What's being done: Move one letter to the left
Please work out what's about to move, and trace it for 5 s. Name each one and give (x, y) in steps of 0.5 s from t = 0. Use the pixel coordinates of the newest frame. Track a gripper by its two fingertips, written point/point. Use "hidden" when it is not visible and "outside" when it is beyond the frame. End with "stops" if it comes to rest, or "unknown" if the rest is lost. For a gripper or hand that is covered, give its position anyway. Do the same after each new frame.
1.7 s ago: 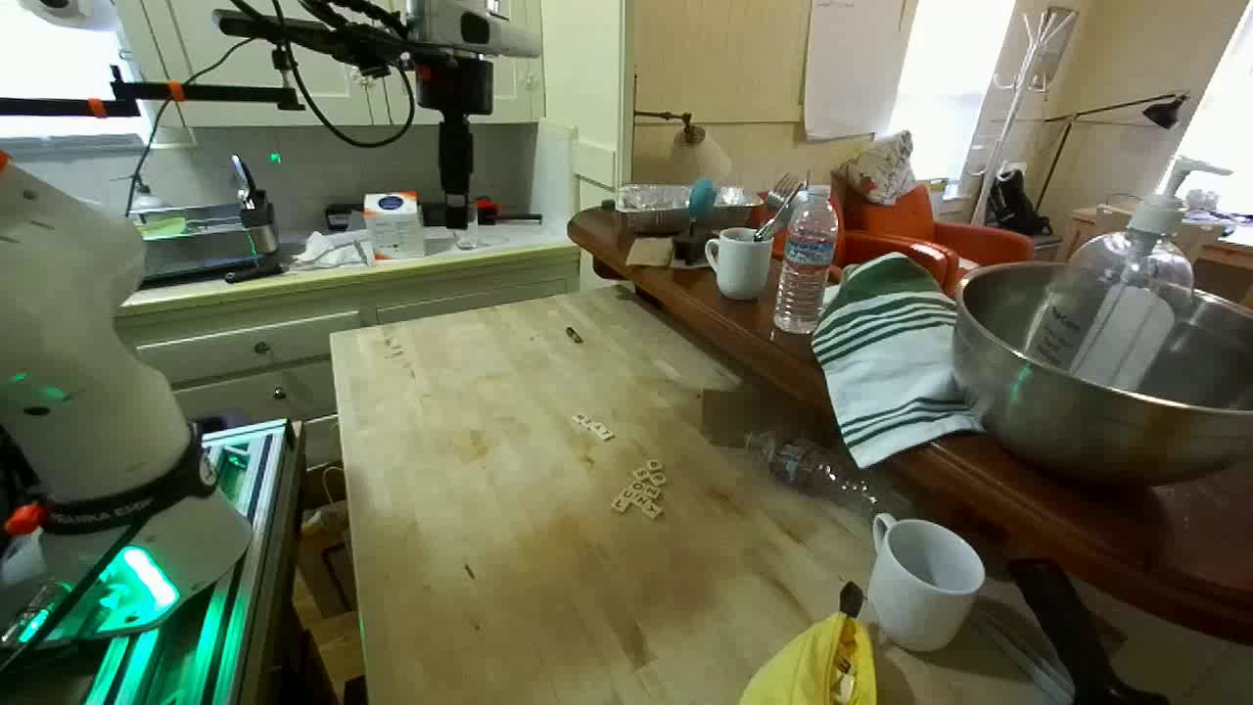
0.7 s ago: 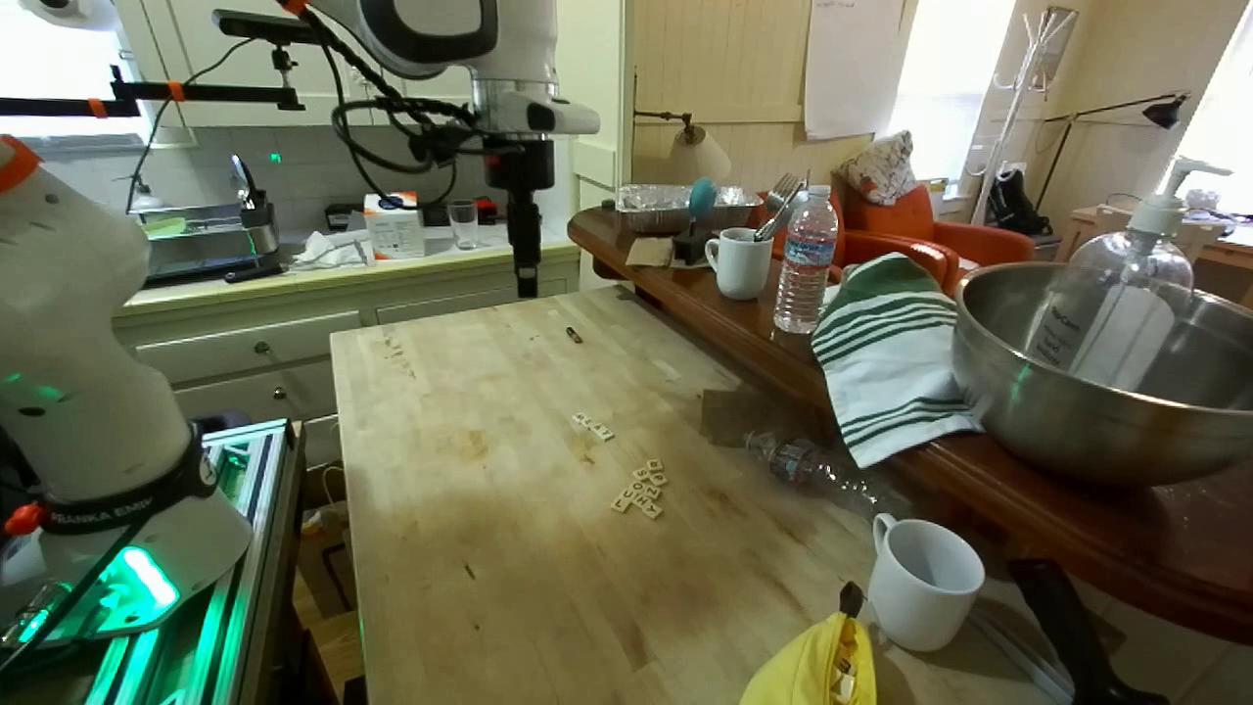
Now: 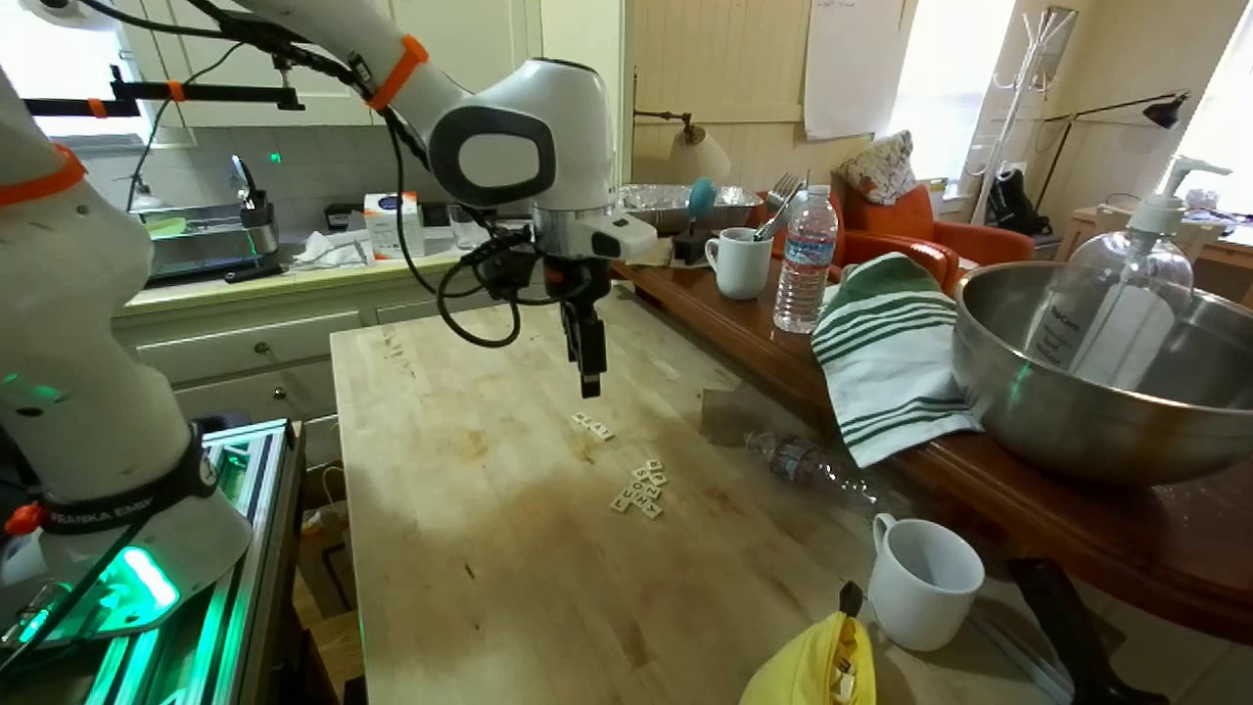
gripper: (592, 397)/(578, 364) (596, 398)/(582, 365) (600, 413)/(572, 375) (640, 435)/(601, 400) (647, 436)/(607, 402) (652, 450)/(632, 433) (639, 466)/(639, 466) (639, 473)/(638, 472) stops

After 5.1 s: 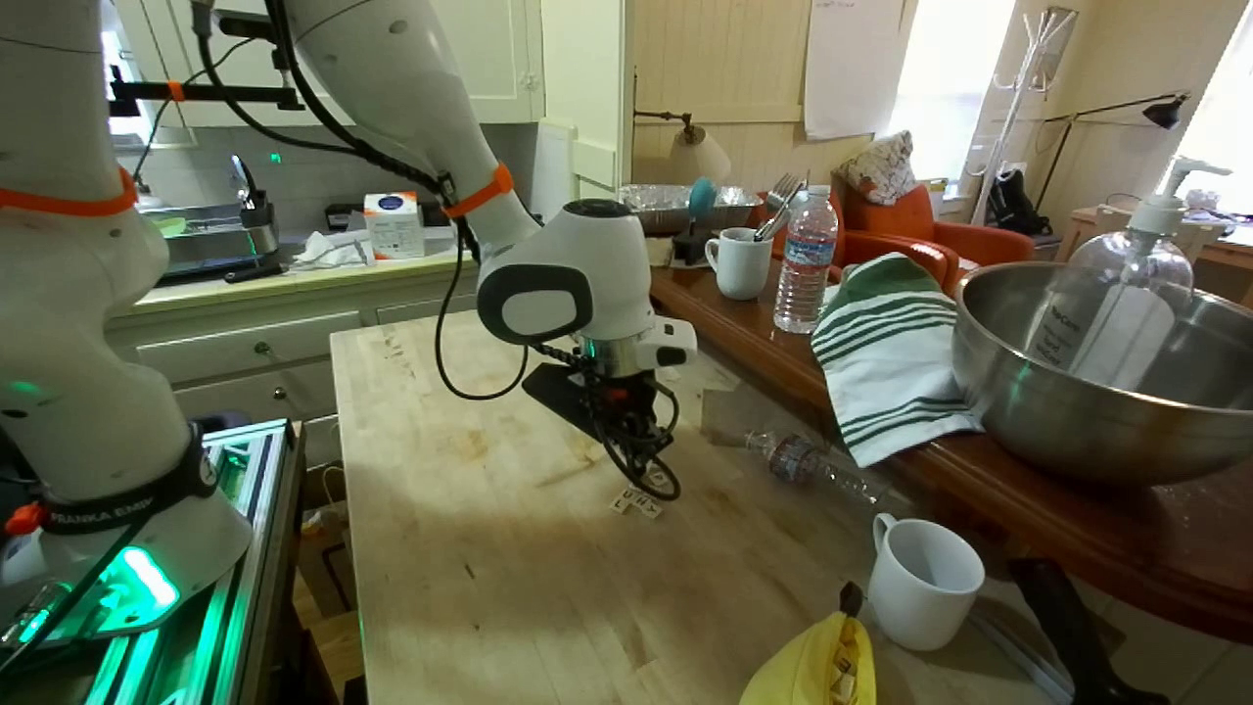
cream letter tile: hidden hidden (644, 472) (644, 472) (638, 466) (632, 460) (625, 457) (619, 451) (614, 446) stops
gripper: (638, 475)/(638, 474) (637, 469)/(636, 469) (640, 469)/(640, 469) (640, 471)/(639, 471) (634, 460)/(634, 460) (628, 456)/(627, 456) (622, 455)/(621, 455) (616, 451)/(616, 450) (613, 446)/(613, 446) stops

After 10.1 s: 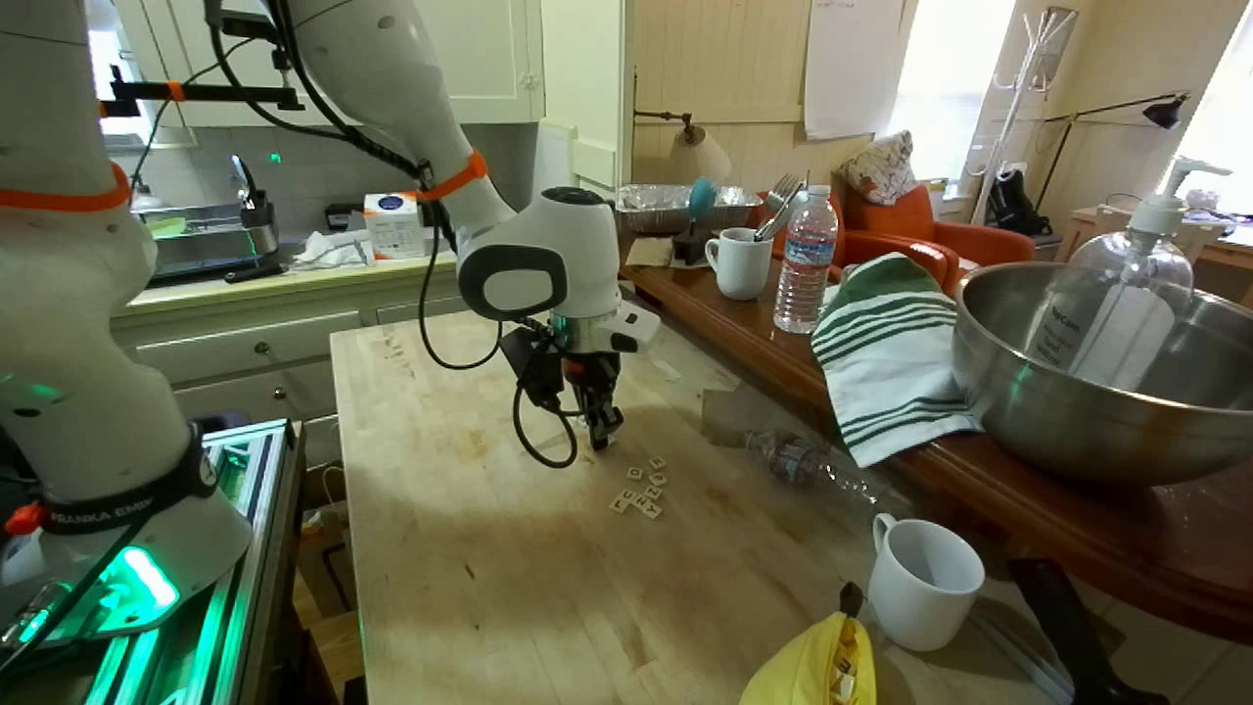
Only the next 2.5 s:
gripper: (600, 446)/(600, 445) (601, 446)/(600, 445) (600, 445)/(600, 444) (600, 444)/(600, 444) (606, 436)/(605, 435) (607, 403)/(598, 394)

